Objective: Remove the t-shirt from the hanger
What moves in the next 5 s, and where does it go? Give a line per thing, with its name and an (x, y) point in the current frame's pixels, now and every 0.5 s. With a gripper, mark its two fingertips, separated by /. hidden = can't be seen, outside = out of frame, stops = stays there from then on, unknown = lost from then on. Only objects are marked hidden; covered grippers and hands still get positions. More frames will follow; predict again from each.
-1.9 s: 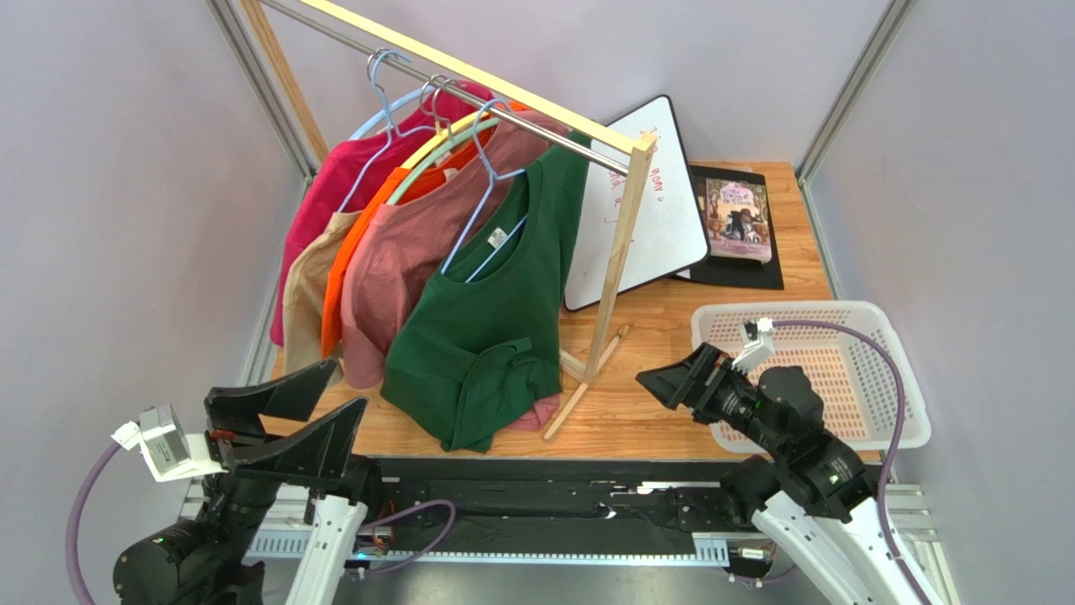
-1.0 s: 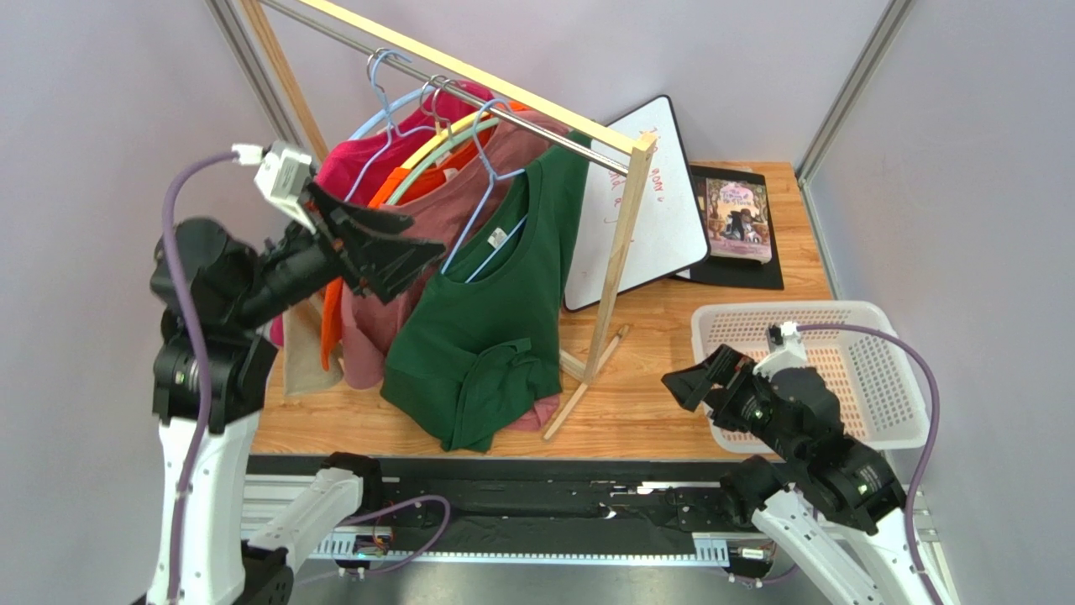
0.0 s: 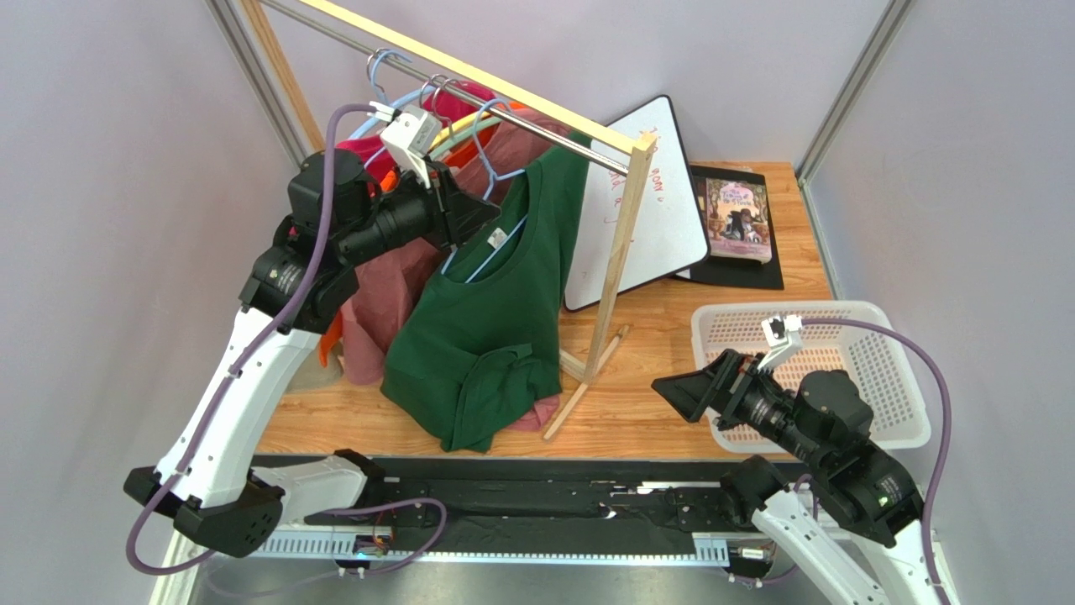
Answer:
dark green t-shirt: (487, 316) (492, 313) (481, 344) (497, 328) (504, 331) (516, 311) (521, 296) (508, 318) (506, 343) (511, 364) (511, 370)
light blue wire hanger: (494, 210) (499, 212) (496, 243) (497, 219) (500, 212) (506, 198) (501, 191) (478, 232) (495, 260) (529, 277) (542, 282)
robot's left gripper: (495, 207)/(498, 209) (507, 207)/(507, 207) (487, 228)/(487, 228) (503, 205)/(503, 205) (498, 201)/(498, 201) (500, 197)/(500, 197) (490, 195)/(490, 195) (447, 244)/(447, 244) (519, 263)/(519, 263) (545, 269)/(545, 269) (550, 274)/(550, 274)
robot's right gripper: (653, 383)/(682, 383) (656, 382)/(685, 381) (656, 377)/(688, 377) (649, 375)/(683, 374) (623, 376)/(654, 373) (600, 362)/(628, 354) (599, 357)/(628, 349) (614, 344)/(649, 341) (645, 287)/(678, 297) (590, 278)/(615, 271) (574, 273)/(602, 262)

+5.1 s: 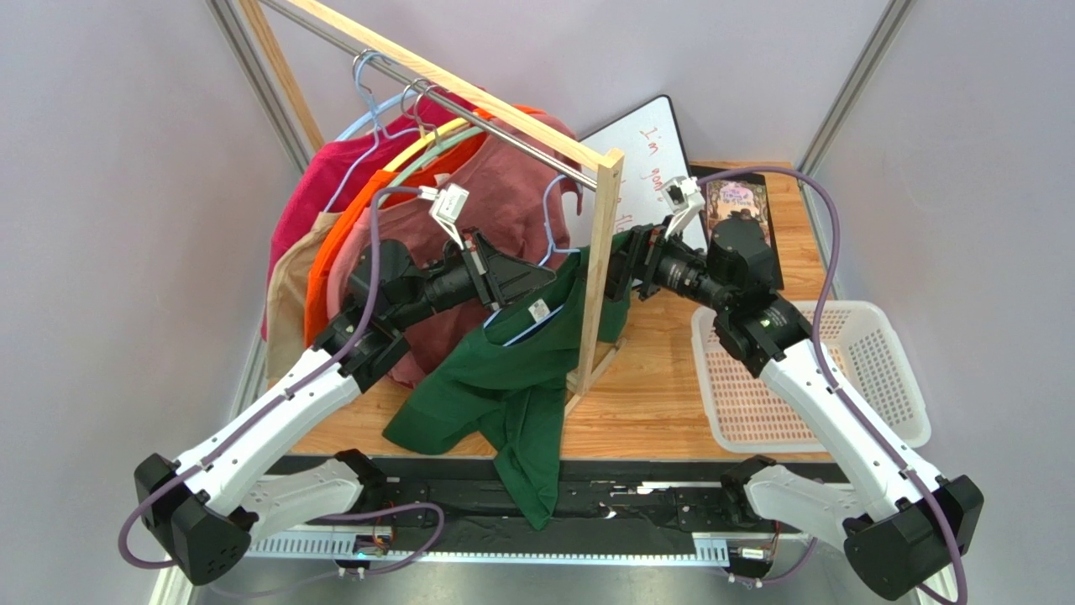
dark green t-shirt: (511, 370) (517, 370) (517, 373) (522, 365) (527, 361) (539, 359) (551, 350) (551, 350) (551, 350) (542, 349) (538, 351)
light blue wire hanger: (543, 282) (553, 282) (556, 277) (566, 271) (576, 270) (592, 283) (602, 289) (605, 291) (606, 291) (610, 290) (616, 284)
robot's left gripper: (554, 273)/(554, 273) (563, 274)/(563, 274) (568, 269)/(568, 269) (585, 263)/(585, 263) (589, 266)/(589, 266) (512, 266)/(530, 285) (463, 304)/(490, 320) (433, 301)/(467, 317) (452, 311)/(465, 316) (415, 286)/(415, 286) (385, 283)/(385, 283)
robot's right gripper: (574, 271)/(602, 260) (607, 262)/(634, 252) (590, 236)/(614, 227) (591, 229)/(612, 220) (573, 227)/(574, 226) (591, 229)/(592, 229) (601, 241)/(601, 241) (604, 244)/(604, 244) (606, 243)/(606, 243) (608, 247)/(608, 247) (649, 255)/(649, 255)

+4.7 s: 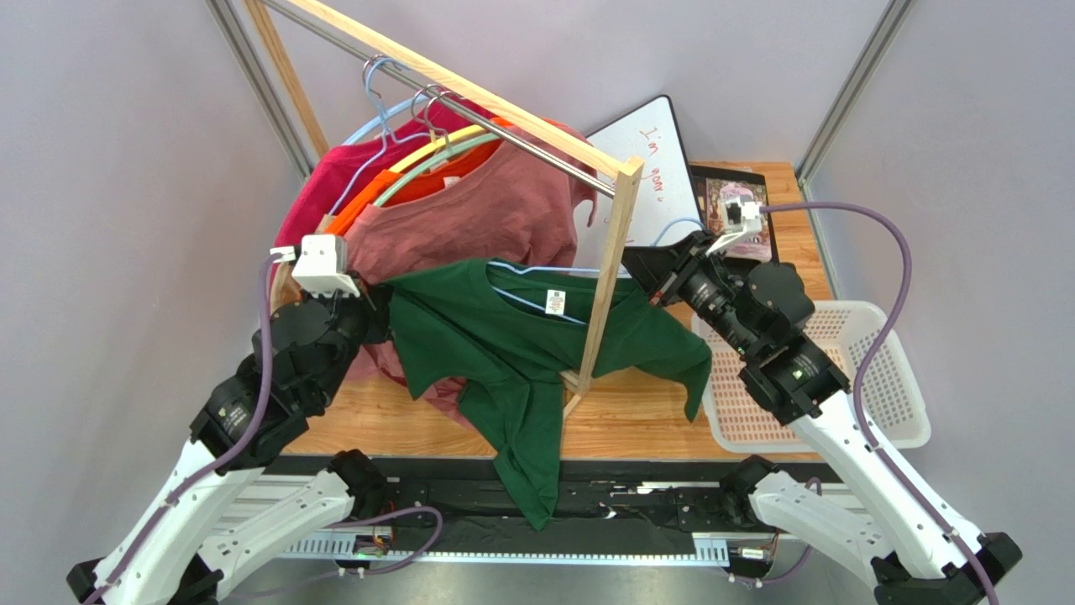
dark green t-shirt: (534, 348) (542, 355) (556, 384) stops
light blue wire hanger: (613, 289) (620, 279) (580, 277) (553, 282) (558, 300) (554, 305) (534, 306) (481, 298) (382, 291) (279, 278) (229, 270)
robot's left gripper: (389, 284)/(389, 284) (404, 283)/(404, 283) (446, 297)/(469, 312) (419, 261)/(450, 283) (456, 288)/(483, 314) (456, 334)/(468, 349) (473, 343)/(473, 343) (414, 344)/(414, 344) (307, 373)/(307, 373) (198, 392)/(198, 392) (181, 404)/(181, 404)
robot's right gripper: (622, 249)/(622, 249) (654, 252)/(654, 252) (603, 233)/(603, 233) (568, 229)/(568, 229) (553, 249)/(553, 249) (550, 254)/(550, 254) (548, 257)/(550, 253) (561, 255)/(589, 244) (582, 256)/(614, 249) stops

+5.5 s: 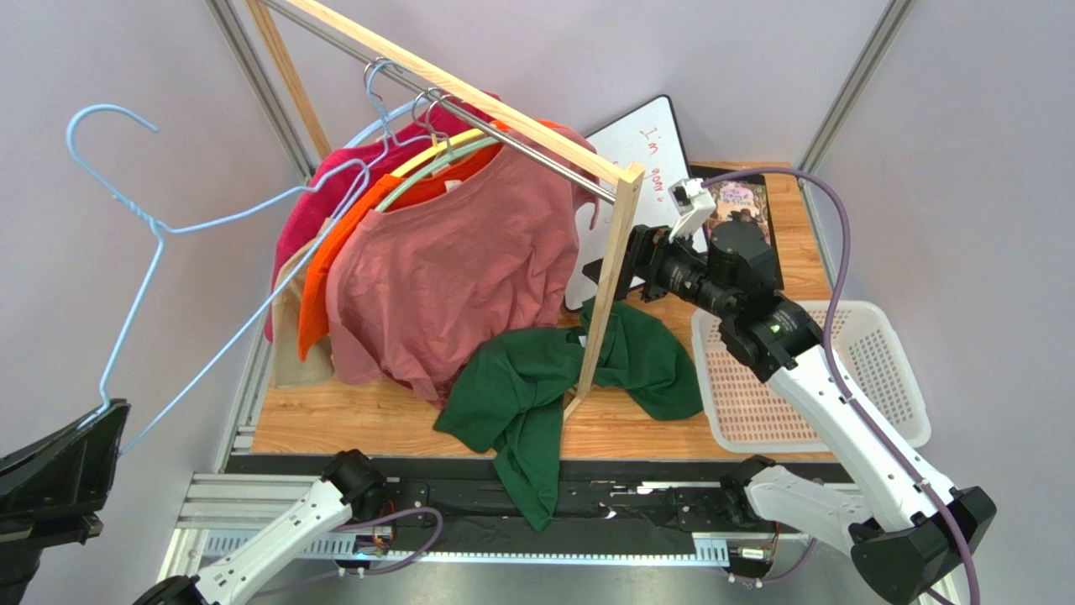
light blue wire hanger: (190, 264) (207, 200) (252, 164) (273, 162) (300, 143) (301, 123) (299, 105) (297, 92) (298, 84) (304, 87) (309, 94)
robot's left gripper: (120, 399)/(120, 399) (115, 321)/(115, 321) (270, 233)/(270, 233) (269, 206)/(269, 206) (277, 193)/(277, 193) (274, 178)/(274, 178) (261, 170)/(261, 170) (253, 156)/(253, 156) (251, 147)/(251, 147) (259, 150)/(259, 150) (267, 174)/(271, 168)
robot's right gripper: (585, 268)/(617, 261) (585, 271)/(618, 264) (591, 279)/(624, 270) (594, 282)/(628, 272) (594, 289)/(626, 278) stops

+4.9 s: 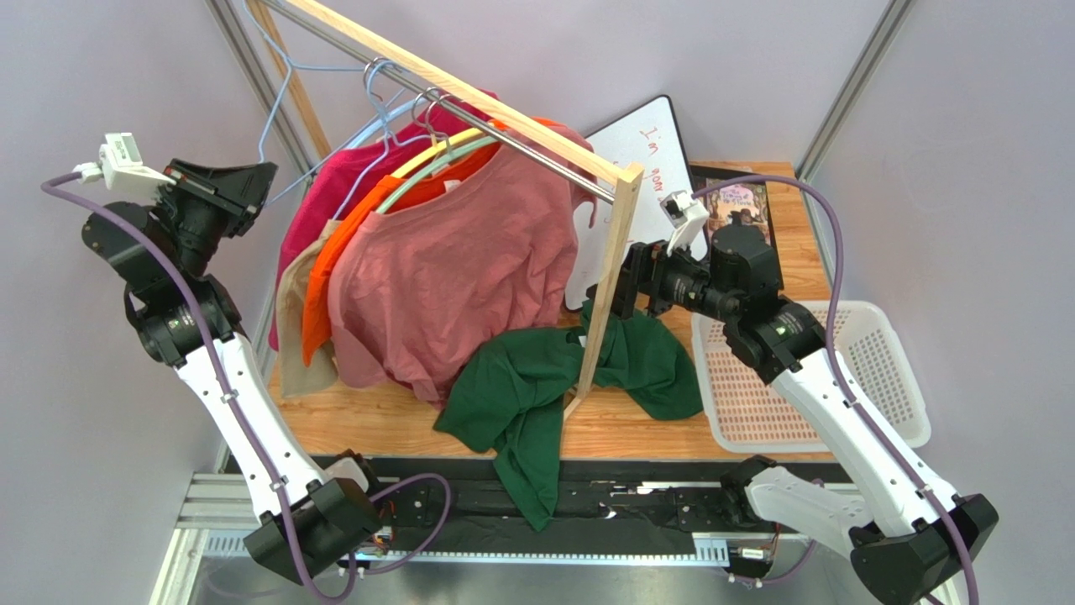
dark green t-shirt: (563, 388) (563, 388) (563, 388) (563, 388) (565, 380) (610, 331) (824, 231) (880, 260) (785, 303) (800, 354) (793, 376)
light blue wire hanger: (307, 97) (315, 85) (294, 107) (298, 94) (297, 100) (302, 95) (281, 100) (298, 90) (280, 100) (294, 91) (286, 99)
dusty pink t-shirt: (457, 267) (457, 267) (457, 267) (457, 267) (457, 269) (461, 278) (464, 286) stops
robot's left gripper: (267, 167)/(269, 165) (244, 189)/(272, 165) (313, 201)/(352, 202) (357, 253)/(389, 262) (393, 257)/(414, 273) (426, 267)/(441, 284) (428, 273)/(443, 292) (429, 276)/(445, 294) (429, 279)/(445, 297) (434, 267)/(450, 281) (433, 270)/(449, 285)
robot's right gripper: (587, 292)/(618, 280) (599, 291)/(638, 292) (587, 331)/(627, 341) (590, 342)/(596, 345) (618, 300)/(618, 300) (728, 214)/(728, 214) (962, 80)/(962, 80) (978, 105)/(978, 105) (874, 193)/(874, 193) (936, 311)/(936, 311) (872, 303)/(872, 303)

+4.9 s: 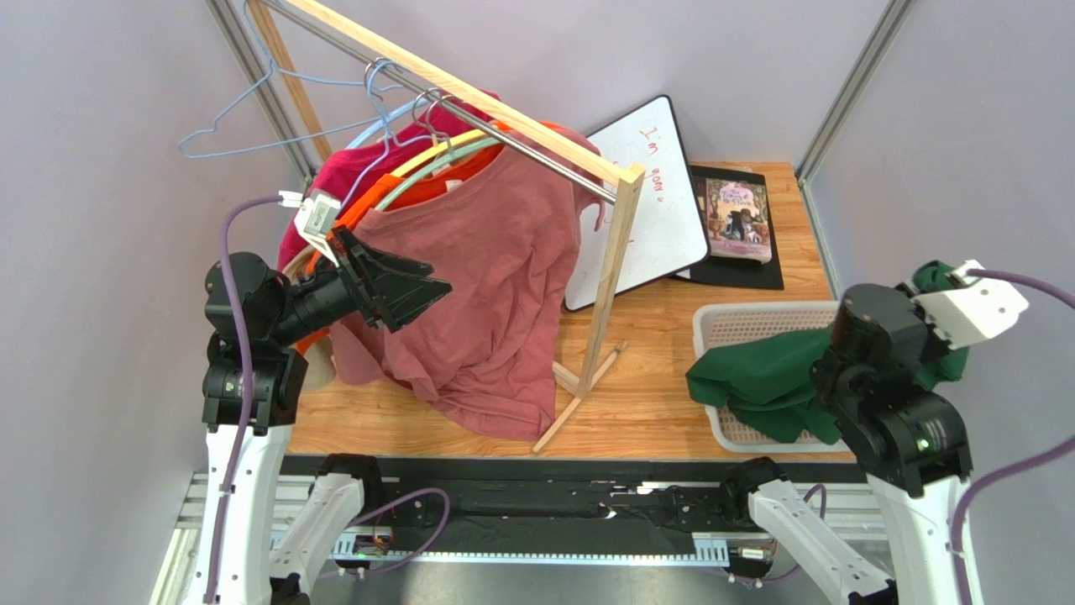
dark green t-shirt: (803, 370) (761, 395) stops
pale green hanger: (440, 160) (440, 160) (440, 160) (440, 160) (440, 160) (440, 160) (446, 158) (450, 160) (455, 160) (463, 158) (458, 150)
robot's left gripper: (434, 268)/(450, 282) (427, 276)/(445, 295) (408, 276)/(432, 299) (412, 271)/(435, 292) (400, 229)/(424, 251) (388, 180)/(418, 198) (399, 174)/(425, 189) (419, 196)/(429, 202) (430, 197)/(430, 197) (438, 196)/(438, 197) (428, 193)/(428, 193)
robot's right gripper: (920, 309)/(920, 309) (782, 373)/(782, 373) (759, 378)/(769, 393) (760, 327)/(800, 369) (667, 301)/(701, 313) (661, 307)/(694, 313) stops

